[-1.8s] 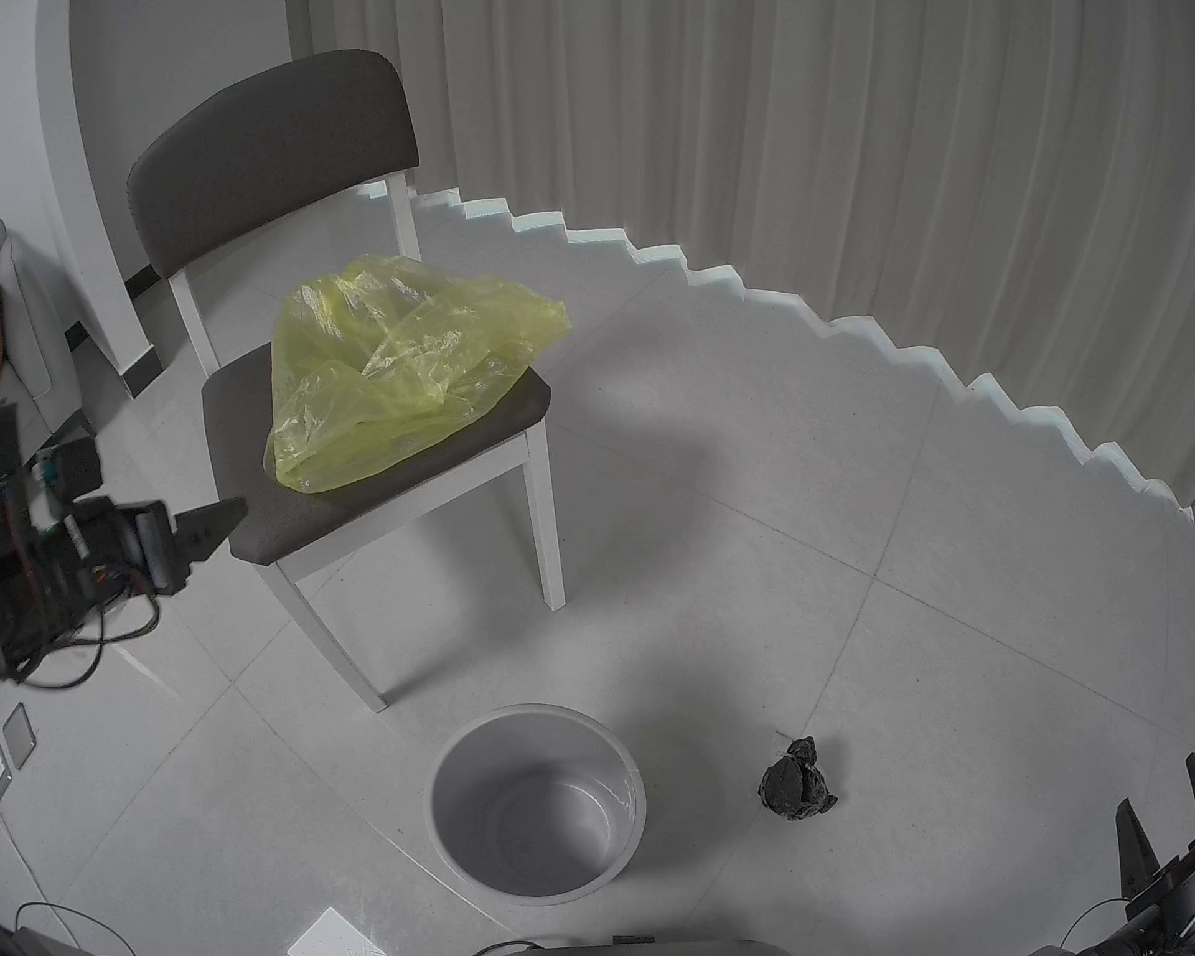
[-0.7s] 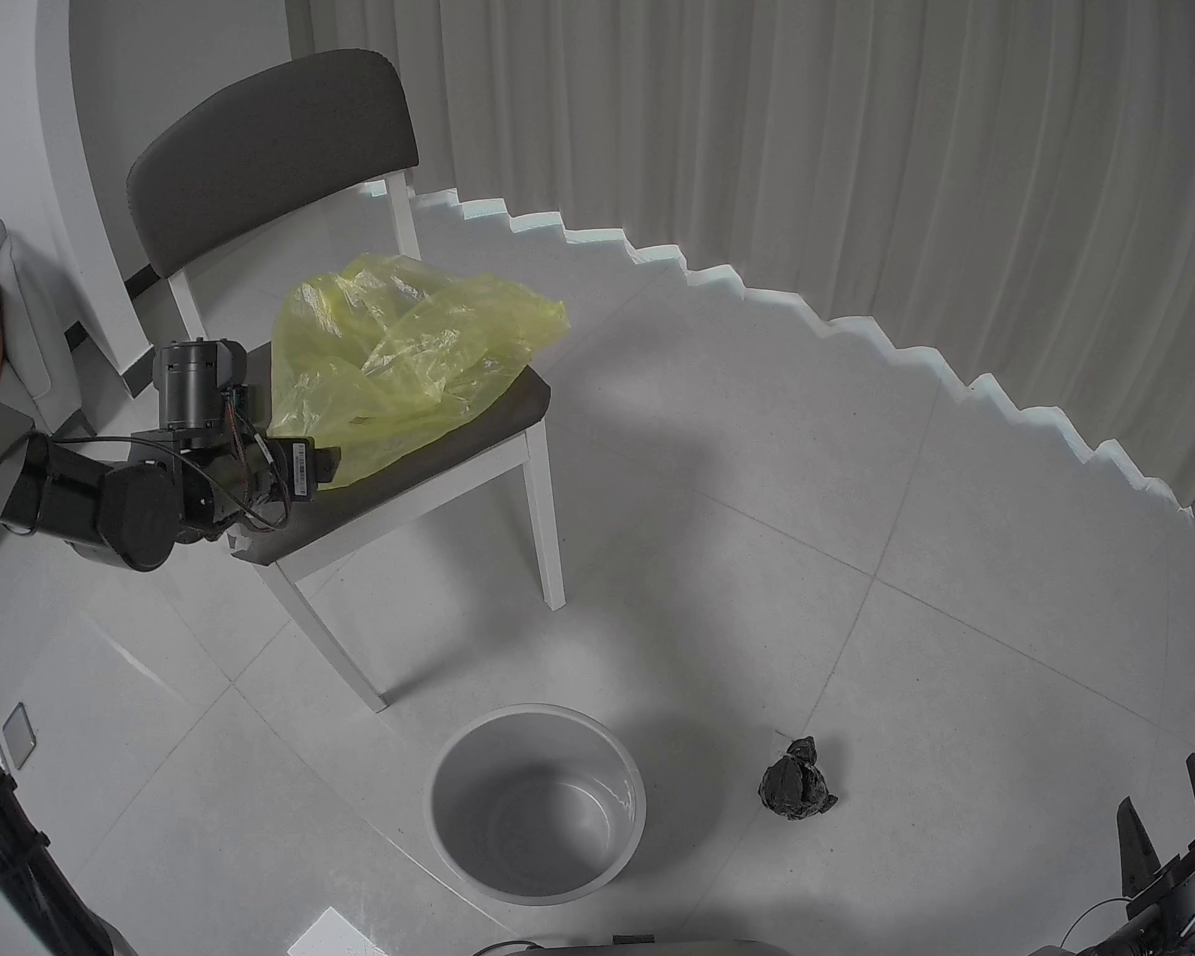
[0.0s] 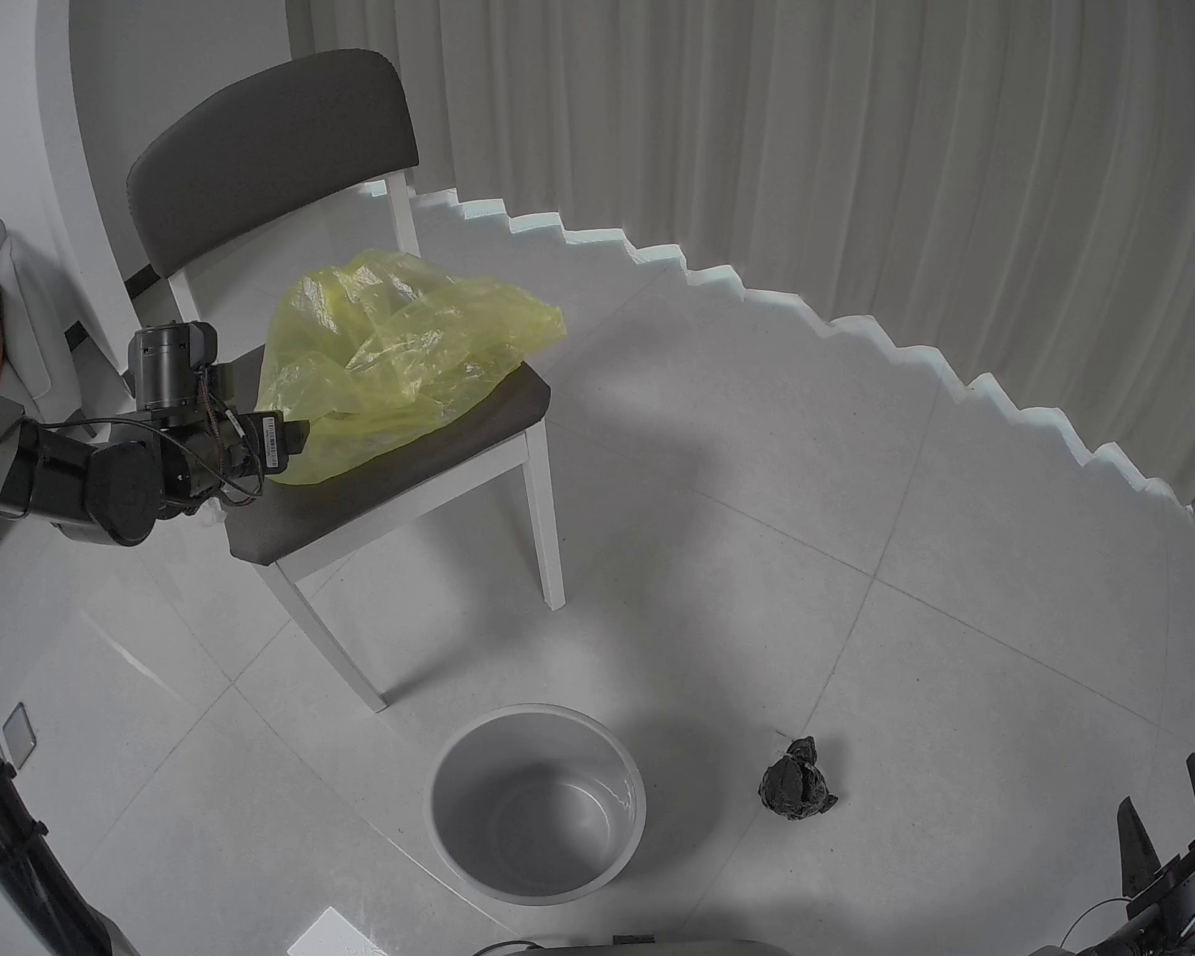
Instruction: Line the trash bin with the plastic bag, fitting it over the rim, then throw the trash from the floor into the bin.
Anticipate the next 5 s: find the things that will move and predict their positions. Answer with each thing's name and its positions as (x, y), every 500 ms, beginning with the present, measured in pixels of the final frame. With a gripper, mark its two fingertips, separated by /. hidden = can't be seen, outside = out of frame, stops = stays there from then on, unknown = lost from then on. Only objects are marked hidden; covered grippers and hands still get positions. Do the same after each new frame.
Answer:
yellow plastic bag: (394, 360) (390, 360) (383, 363) (379, 364) (372, 363) (338, 378) (476, 536) (611, 538) (597, 547) (566, 569) (539, 529)
robot's left gripper: (222, 439)/(304, 434) (219, 448)/(299, 443) (244, 442)/(255, 441) (244, 416)/(248, 415) (258, 340)/(262, 339) (323, 212)/(327, 212) (413, 387)/(417, 395) (396, 457)/(399, 469) (403, 404)/(407, 414) (393, 344)/(396, 352) (372, 230)/(375, 236)
robot's right gripper: (1129, 798)/(1191, 759) (1130, 798)/(1191, 759) (1130, 798)/(1191, 759) (1139, 789)/outside outside outside (1077, 441)/(1103, 441) (943, 446)/(988, 448) (917, 570)/(965, 552) (892, 727)/(932, 672) (889, 817)/(931, 743)

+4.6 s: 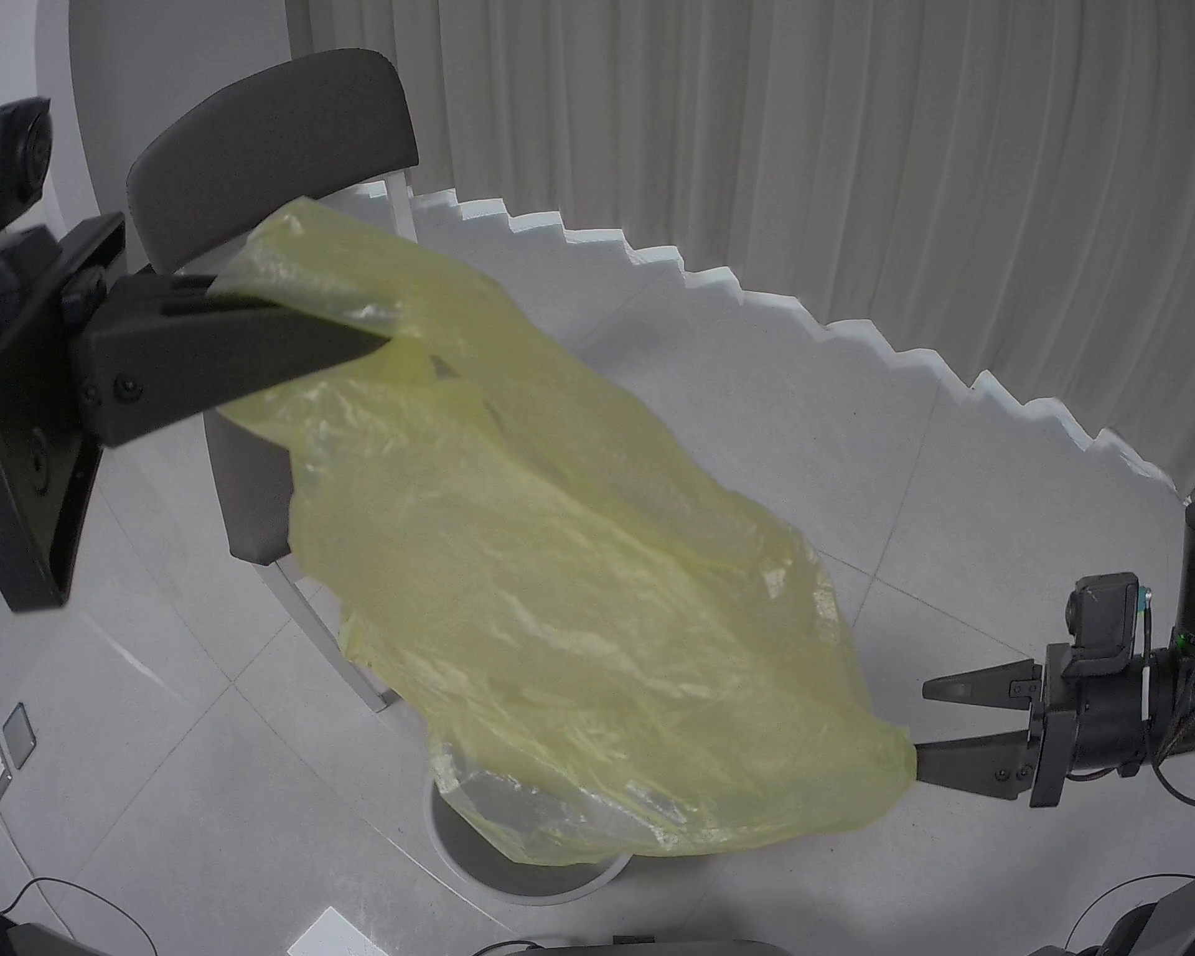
yellow plastic bag: (560, 560) (534, 521) (516, 496) (516, 508) (507, 513) (486, 493) (483, 474) (491, 462) (504, 446) (520, 433) (505, 452)
robot's left gripper: (389, 325)/(392, 334) (369, 223)/(372, 228) (366, 233)/(368, 239) (352, 238)/(355, 244) (349, 225)/(351, 230) (348, 219)/(350, 224) (330, 220)/(332, 226) (328, 220)/(330, 225) (326, 221)/(328, 227) (328, 233)/(330, 239) (332, 237)/(334, 243)
robot's right gripper: (888, 753)/(928, 693) (883, 811)/(927, 739) (858, 728)/(909, 677) (906, 655)/(955, 626) (857, 735)/(911, 688) (871, 782)/(919, 720) (877, 715)/(929, 675) (860, 689)/(915, 657) (888, 611)/(941, 593) (916, 525)/(966, 524) (922, 498)/(970, 501)

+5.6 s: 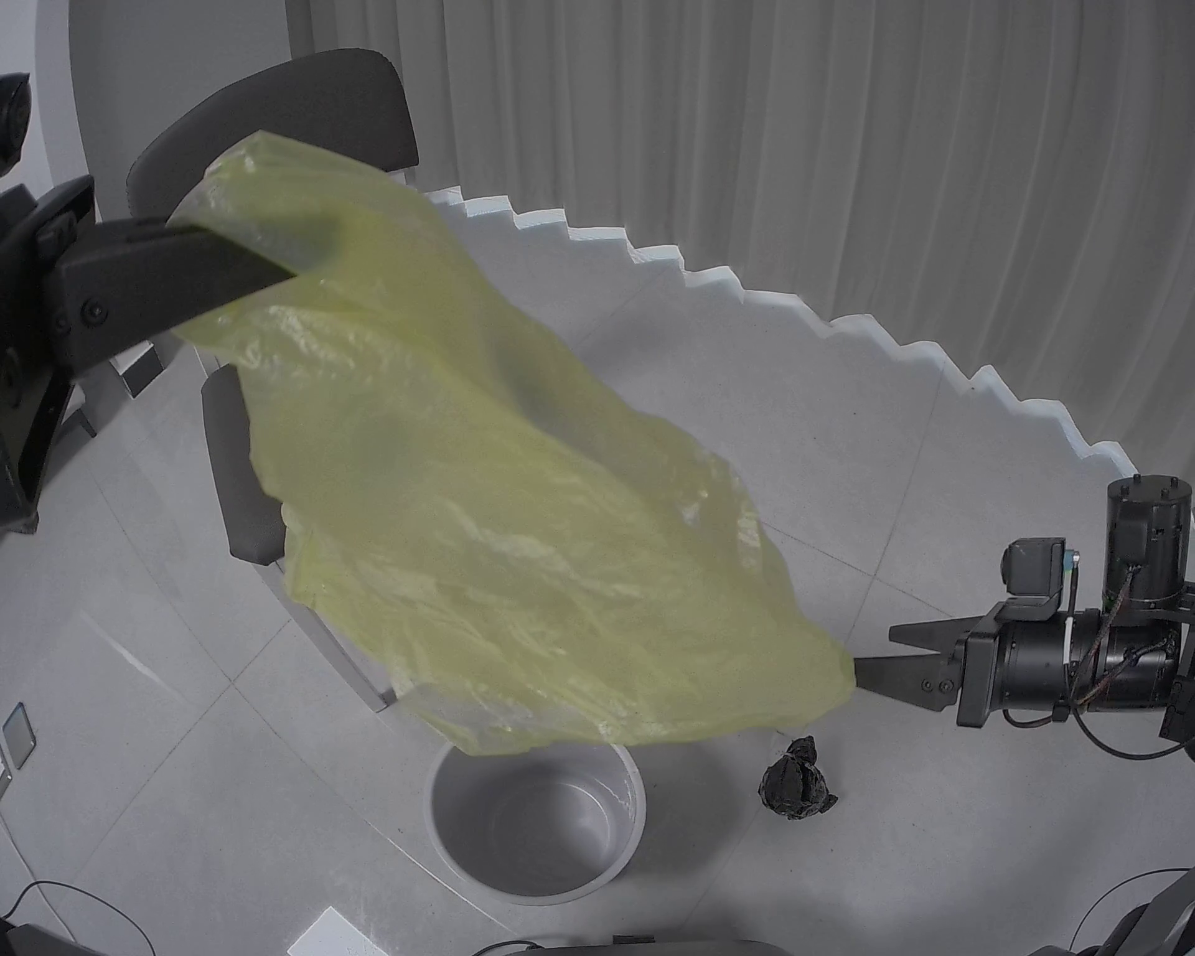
yellow plastic bag: (487, 474) (475, 480) (473, 490) (470, 492) (483, 505) (528, 599) (546, 739) (542, 776) (555, 753) (557, 754) (554, 778)
robot's left gripper: (335, 244)/(337, 249) (333, 203)/(335, 207) (327, 157)/(329, 160) (330, 136)/(333, 138) (336, 175)/(339, 177) (362, 444)/(367, 450) (344, 727)/(348, 731) (357, 747)/(362, 749) (389, 714)/(393, 716) (406, 732)/(411, 733) (420, 737)/(424, 738)
robot's right gripper: (839, 665)/(893, 637) (798, 742)/(854, 696) (776, 814)/(830, 747) (745, 813)/(804, 744) (756, 791)/(775, 770) (768, 774)/(771, 771) (755, 786)/(758, 784) (719, 777)/(722, 775) (722, 759)/(725, 758) (712, 744)/(716, 743) (687, 756)/(690, 755)

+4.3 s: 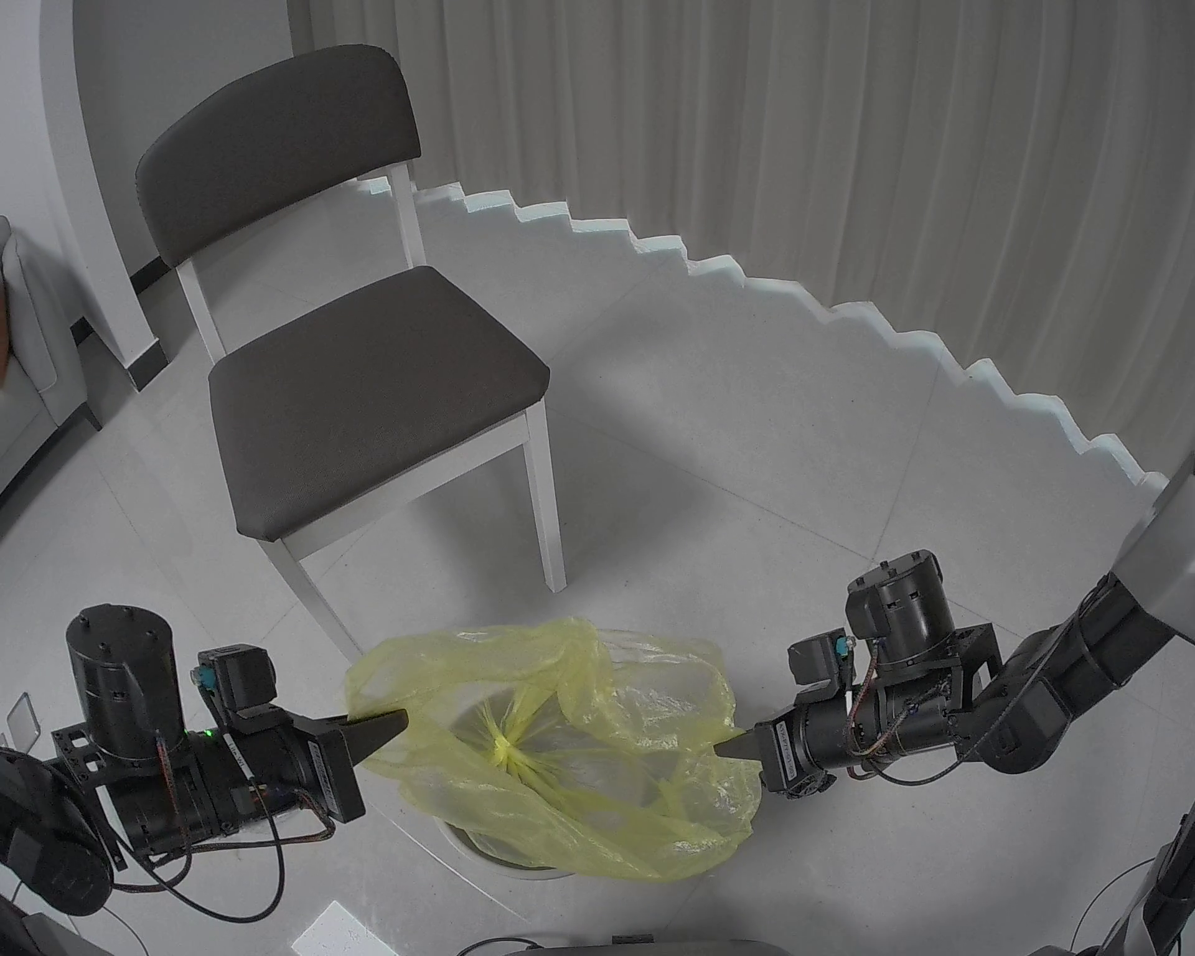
yellow plastic bag: (558, 745) (555, 768) (553, 792) (546, 796) (539, 800) (535, 802) (537, 797) stops
robot's left gripper: (402, 723)/(407, 725) (414, 721)/(418, 722) (427, 778)/(431, 779) (392, 786)/(396, 787) (382, 803)/(385, 804) (382, 801)/(385, 802) (387, 787)/(390, 788) (399, 761)/(404, 761) (373, 760)/(435, 768) (364, 758)/(428, 767) (360, 754)/(424, 763)
robot's right gripper: (719, 749)/(722, 747) (698, 746)/(701, 744) (669, 786)/(672, 784) (666, 801)/(669, 800) (661, 810)/(665, 809) (657, 782)/(660, 780) (668, 794)/(674, 791) (646, 787)/(718, 742) (545, 758)/(615, 707) (545, 786)/(606, 733) (579, 774)/(597, 756)

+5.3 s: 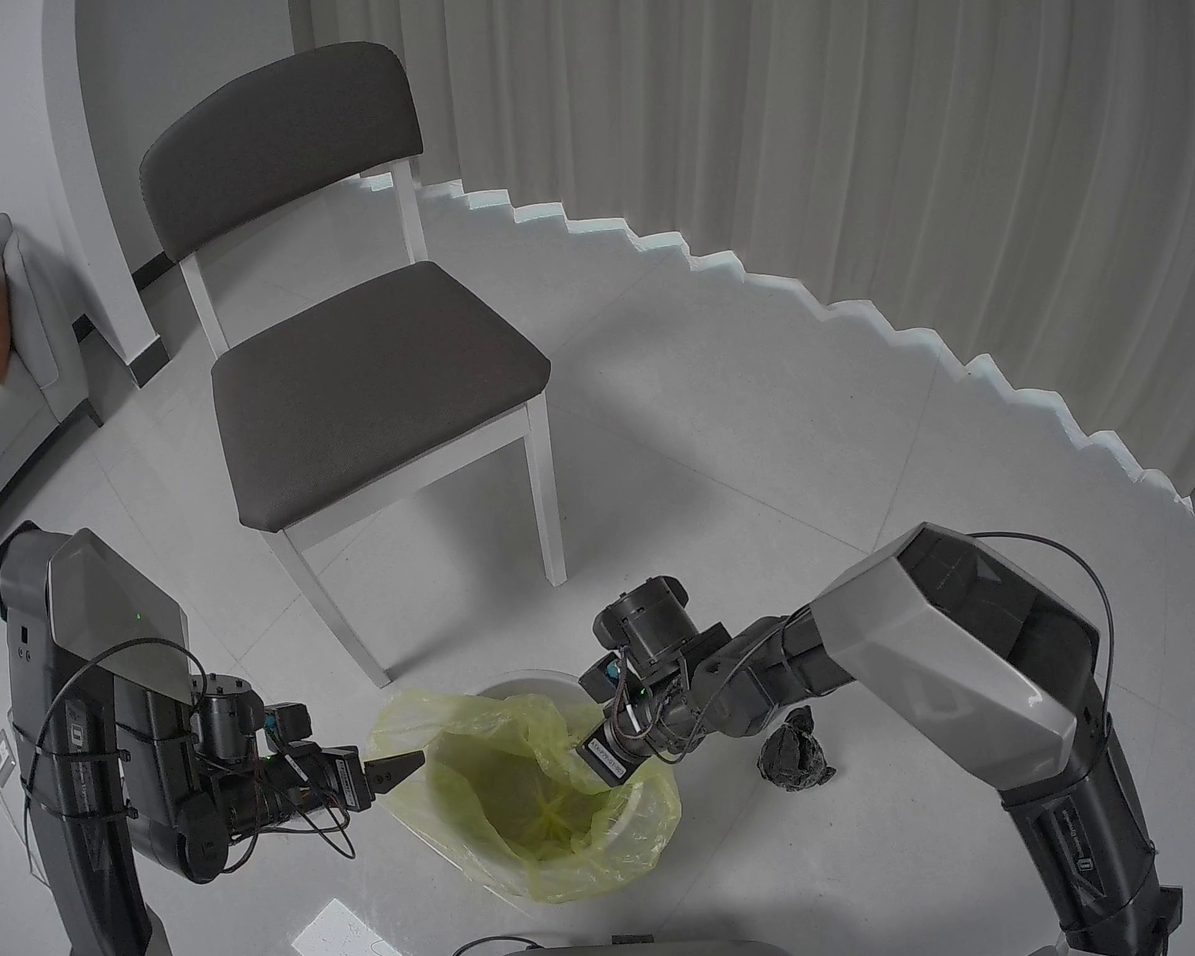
yellow plastic bag: (530, 792) (528, 773) (528, 758) (525, 755) (522, 759) (523, 763) (524, 761) (525, 760) (525, 758) (525, 757) (523, 746)
robot's left gripper: (360, 755)/(424, 764) (356, 756)/(421, 764) (342, 719)/(404, 720) (344, 698)/(405, 696) (345, 696)/(405, 693) (371, 723)/(435, 728) (450, 757)/(525, 787) (457, 716)/(525, 728) (430, 705)/(495, 711) (414, 703)/(477, 711) (380, 712)/(445, 722)
robot's right gripper: (589, 750)/(592, 747) (600, 670)/(603, 668) (608, 619)/(611, 616) (601, 620)/(604, 617) (605, 648)/(610, 644) (582, 654)/(647, 610) (606, 719)/(671, 667) (618, 738)/(681, 687) (645, 737)/(705, 691) (713, 707)/(774, 664) (750, 708)/(811, 668)

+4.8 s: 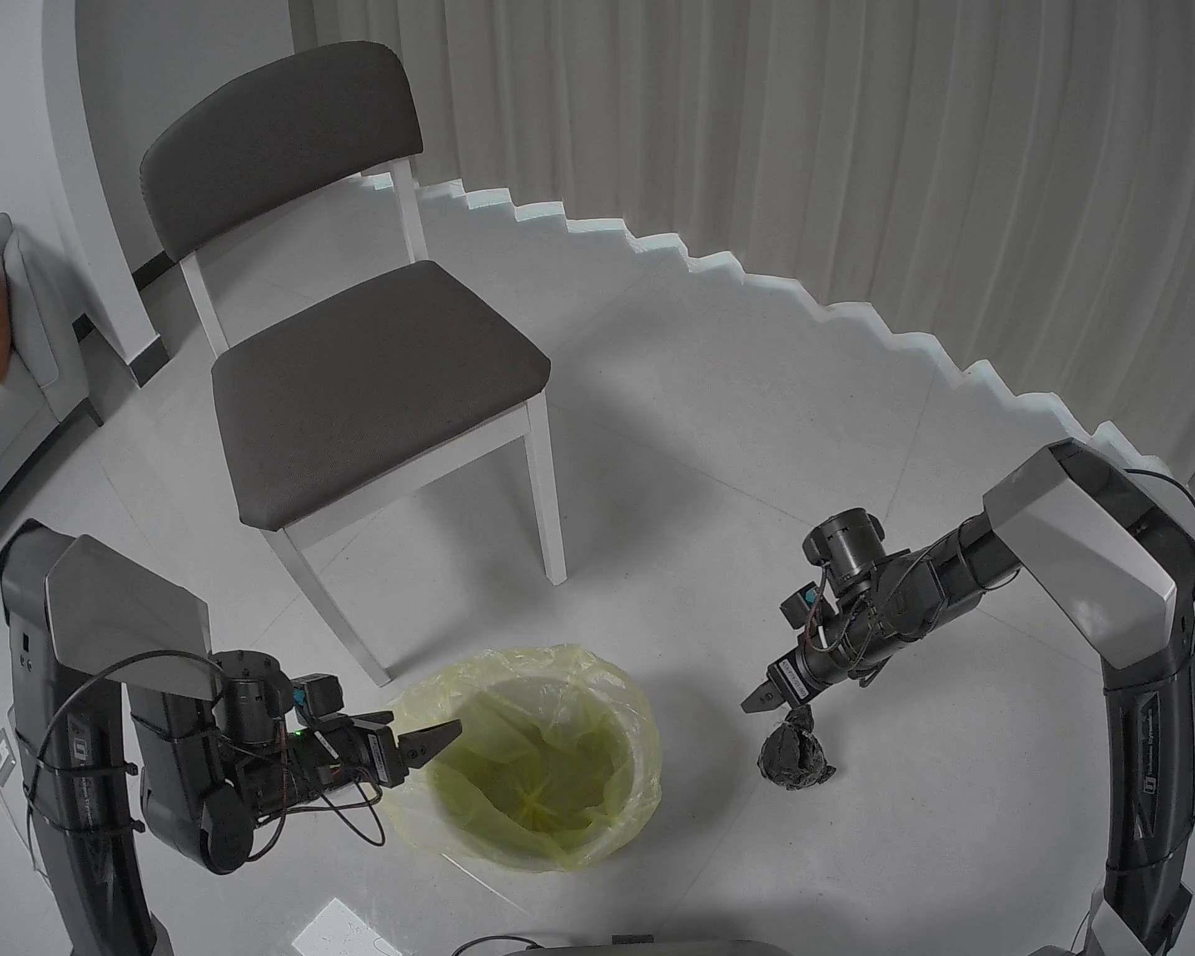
yellow plastic bag: (523, 756) (523, 732) (521, 736) stops
crumpled black trash: (795, 752) (794, 732) (794, 732) (794, 737) (794, 741) (790, 744) (771, 699) (702, 606) (600, 614) (542, 703) (547, 780)
robot's left gripper: (394, 720)/(460, 732) (376, 704)/(442, 714) (375, 700)/(442, 709) (382, 708)/(451, 718) (382, 711)/(451, 720) (381, 709)/(451, 719) (378, 710)/(448, 720) (359, 708)/(430, 717) (334, 719)/(404, 727) stops
robot's right gripper: (747, 706)/(808, 666) (752, 696)/(812, 658) (762, 658)/(821, 627) (776, 770)/(831, 739) (770, 775)/(825, 744) (773, 754)/(814, 730) (790, 716)/(793, 714) (752, 584)/(755, 582) (603, 591)/(606, 588) (557, 700)/(561, 696) (556, 776)/(559, 772)

